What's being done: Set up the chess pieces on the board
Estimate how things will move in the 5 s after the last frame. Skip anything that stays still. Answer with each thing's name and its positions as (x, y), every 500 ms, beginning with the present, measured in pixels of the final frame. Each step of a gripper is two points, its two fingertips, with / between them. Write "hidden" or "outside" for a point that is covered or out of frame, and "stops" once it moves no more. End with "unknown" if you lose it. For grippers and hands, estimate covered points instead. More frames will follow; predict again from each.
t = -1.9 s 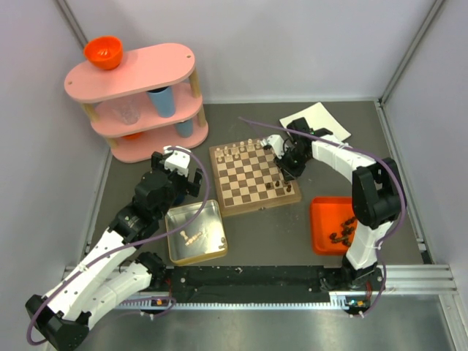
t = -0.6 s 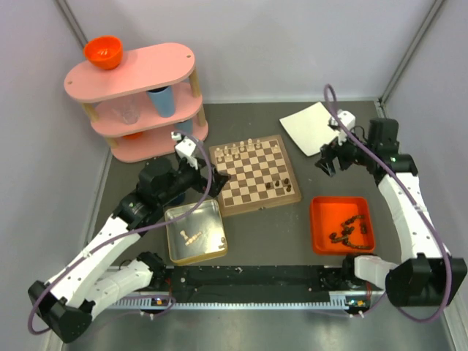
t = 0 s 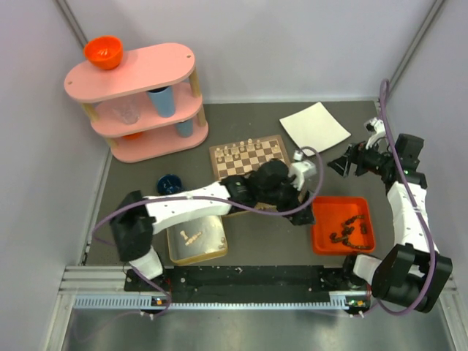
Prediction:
robot's left gripper: (302, 210)/(315, 222) (330, 226)/(339, 235) (329, 227)/(336, 234) (332, 229)/(338, 235) (330, 233)/(335, 238) (334, 235)/(334, 235) (331, 234)/(331, 234) (329, 224)/(329, 224) (294, 205)/(294, 205) (272, 187)/(272, 187) (278, 188)/(278, 188)

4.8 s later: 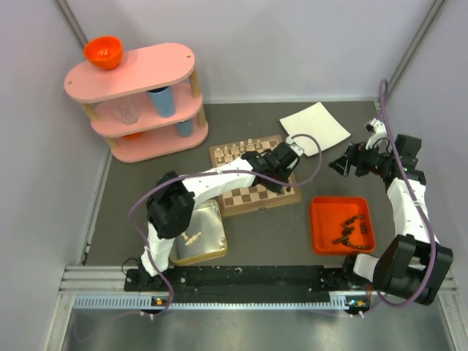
robot's left gripper: (276, 188)/(276, 188) (280, 188)/(280, 188) (279, 190)/(279, 190) (279, 191)/(280, 191) (278, 190)/(281, 192) (275, 188)/(283, 193) (270, 175)/(286, 185) (211, 163)/(234, 176) (204, 171)/(226, 187) (202, 168)/(224, 184) (201, 168)/(223, 183)
robot's right gripper: (330, 164)/(346, 160) (330, 164)/(346, 160) (330, 164)/(346, 160) (330, 164)/(346, 160) (330, 164)/(346, 160) (330, 164)/(346, 160) (329, 166)/(345, 161) (329, 193)/(343, 181) (339, 227)/(345, 216) (351, 228)/(357, 219) (353, 229)/(360, 223)

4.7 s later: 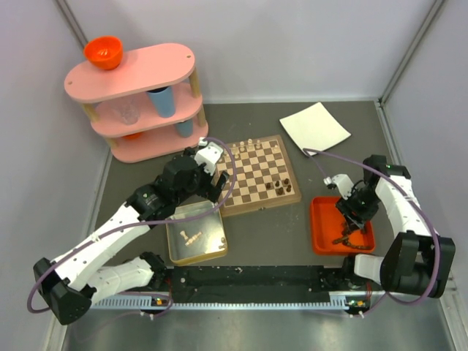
tall dark chess piece: (349, 229) (349, 229) (350, 227) (352, 222) (350, 213) (335, 210) (327, 209) (325, 208) (325, 208) (337, 200) (338, 198)
dark chess pawn: (344, 225) (344, 225) (344, 225) (346, 223) (342, 216) (327, 211) (319, 210) (317, 209) (317, 209) (316, 210) (318, 219)
robot's left gripper: (201, 168)/(224, 184) (201, 168)/(223, 183) (201, 168)/(223, 183) (201, 168)/(223, 183) (197, 168)/(220, 183) (244, 181)/(257, 195) (297, 206)/(305, 207) (308, 204)/(316, 205) (313, 209)/(318, 209) (314, 211)/(315, 211) (319, 217)/(327, 218)
robot's right gripper: (352, 230)/(359, 222) (352, 229)/(358, 224) (352, 228)/(354, 225) (355, 224)/(356, 223) (356, 210)/(356, 209) (338, 206)/(338, 205) (331, 207)/(331, 207) (329, 206)/(329, 206) (329, 206)/(329, 206) (339, 201)/(339, 200) (343, 195)/(343, 195)

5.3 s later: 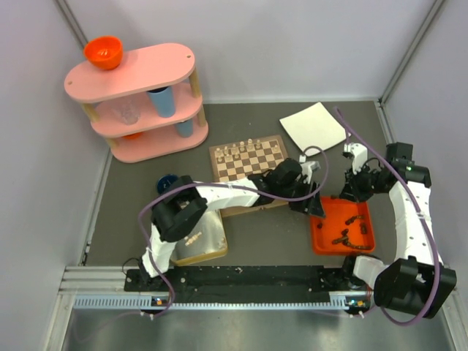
tall dark chess piece: (337, 197) (320, 193) (294, 185) (273, 184) (263, 184) (258, 188) (255, 194) stops
robot's left gripper: (315, 213)/(325, 215) (262, 168)/(276, 174) (206, 164)/(225, 176) (185, 174)/(207, 186) (153, 170)/(182, 175) (147, 170)/(176, 173) stops
robot's right gripper: (341, 196)/(341, 195) (324, 191)/(324, 190) (296, 183)/(297, 182) (275, 179)/(275, 179) (263, 181)/(263, 181) (257, 186)/(257, 185) (255, 193)/(255, 192) stops

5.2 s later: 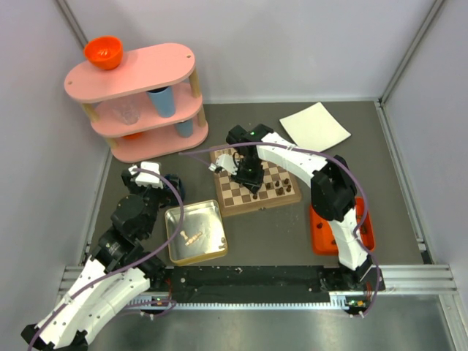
robot's left gripper: (147, 170)/(176, 173) (147, 170)/(176, 173) (147, 170)/(176, 173) (152, 169)/(182, 175) (170, 170)/(197, 181) (177, 172)/(202, 184) stops
robot's right gripper: (255, 193)/(255, 191) (254, 194)/(254, 191) (248, 189)/(250, 181) (270, 179)/(272, 169) (327, 202)/(332, 194) (346, 214)/(351, 208) (344, 234)/(348, 229) (345, 230)/(349, 225) (344, 229)/(348, 225) (344, 232)/(347, 228) (347, 231)/(348, 231)

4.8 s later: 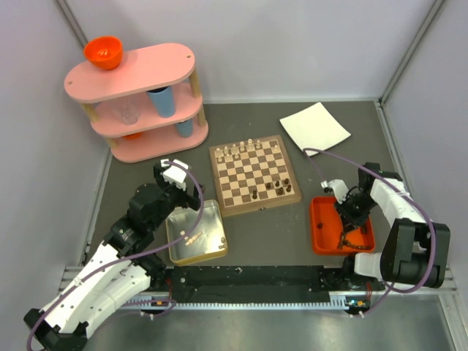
dark chess bishop: (344, 233) (343, 218) (322, 198) (322, 209) (317, 194) (310, 186) (297, 183) (279, 184) (271, 187) stops
long dark chess piece: (341, 242) (342, 231) (336, 230) stops
robot's right gripper: (346, 231)/(346, 231) (353, 217)/(353, 216) (322, 191)/(323, 191) (325, 209)/(326, 209) (319, 193)/(319, 192) (314, 185)/(315, 184) (296, 178)/(297, 178) (282, 182)/(282, 182) (271, 186)/(272, 185) stops

